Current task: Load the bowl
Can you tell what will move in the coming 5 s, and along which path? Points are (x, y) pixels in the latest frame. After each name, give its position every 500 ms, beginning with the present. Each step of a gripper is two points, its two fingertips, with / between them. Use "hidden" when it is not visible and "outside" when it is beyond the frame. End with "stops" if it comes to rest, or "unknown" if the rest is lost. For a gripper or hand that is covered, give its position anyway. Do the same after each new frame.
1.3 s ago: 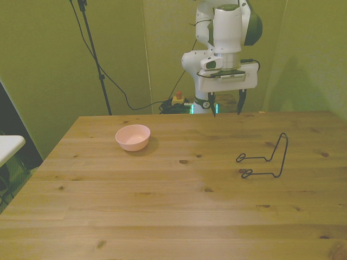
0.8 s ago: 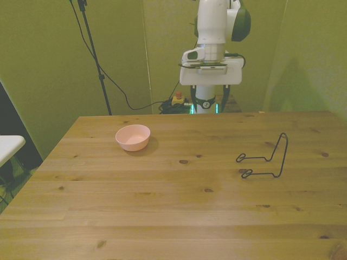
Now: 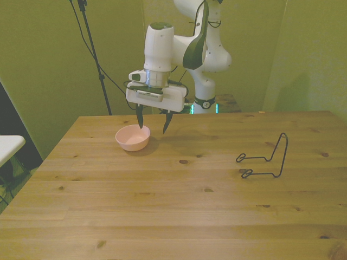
pink bowl: (133, 138) (133, 138) (133, 138) (148, 135) (173, 130) (199, 126) (234, 128) (252, 137) (256, 141) (256, 140) (260, 143)
robot gripper: (141, 129)/(163, 134) (133, 140)/(154, 146) (136, 142)/(150, 147) (155, 136)/(165, 141) (183, 126)/(191, 132) (211, 116)/(218, 123) (245, 116)/(253, 120) (260, 124)/(269, 126) (261, 127)/(270, 128) (261, 126)/(270, 127) (265, 129)/(274, 129)

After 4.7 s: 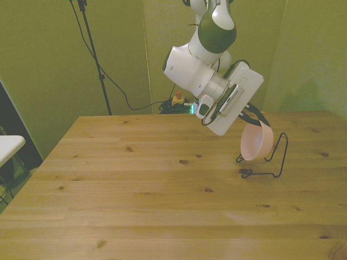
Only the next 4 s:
pink bowl: (257, 141) (262, 144) (266, 149) (269, 154) stops
robot gripper: (262, 127)/(271, 127) (267, 130)/(276, 130) (273, 136)/(281, 136) (276, 140)/(285, 140) (279, 142)/(287, 142) (280, 145)/(289, 144) (281, 147)/(291, 142) (260, 139)/(277, 127) (239, 131)/(263, 113)

